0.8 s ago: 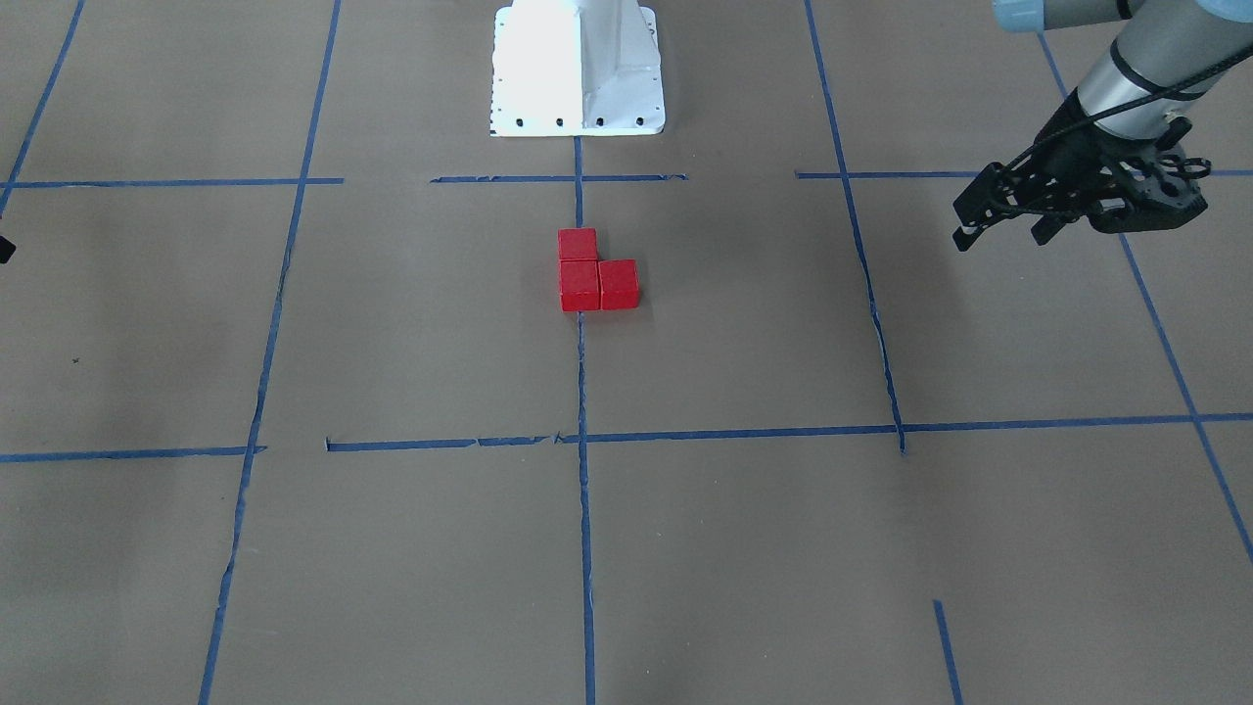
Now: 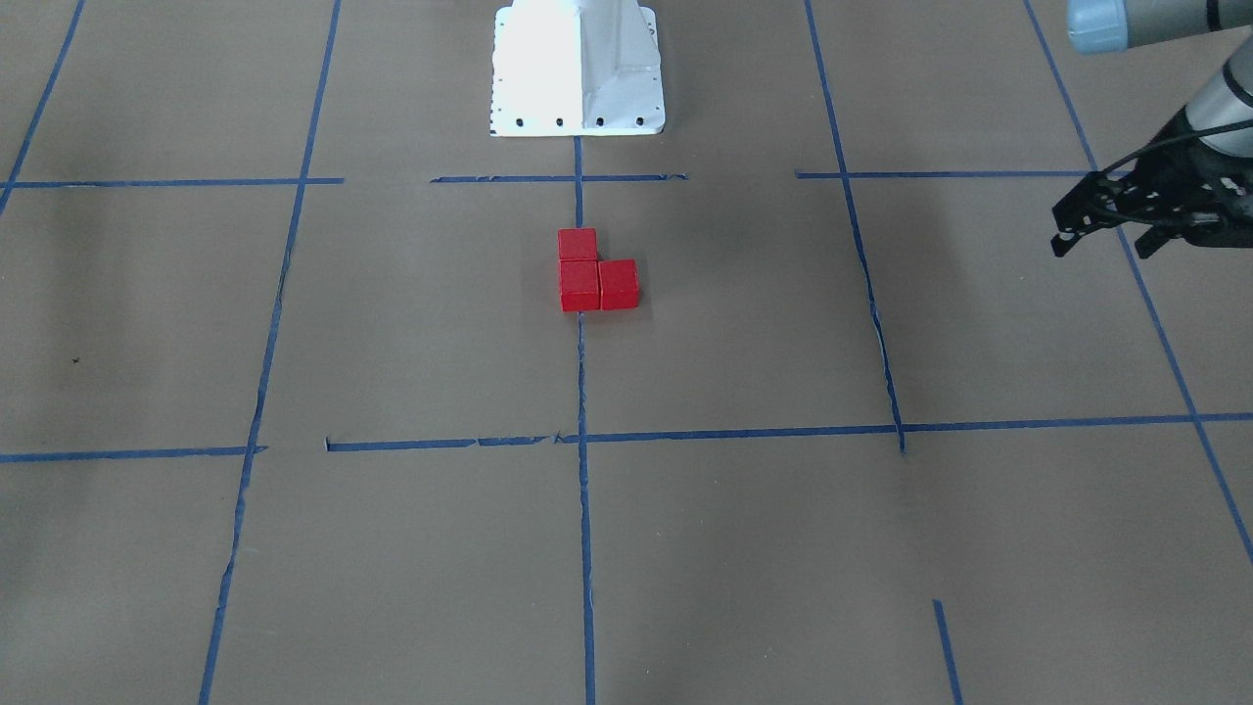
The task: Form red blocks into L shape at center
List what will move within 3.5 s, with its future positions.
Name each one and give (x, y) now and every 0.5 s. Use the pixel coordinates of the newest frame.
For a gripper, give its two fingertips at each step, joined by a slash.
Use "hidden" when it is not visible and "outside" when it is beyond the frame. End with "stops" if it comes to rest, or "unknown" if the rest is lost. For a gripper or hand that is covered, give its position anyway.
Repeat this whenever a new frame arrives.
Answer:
robot's left gripper: (1219, 261)/(1136, 257) outside outside outside outside outside stops

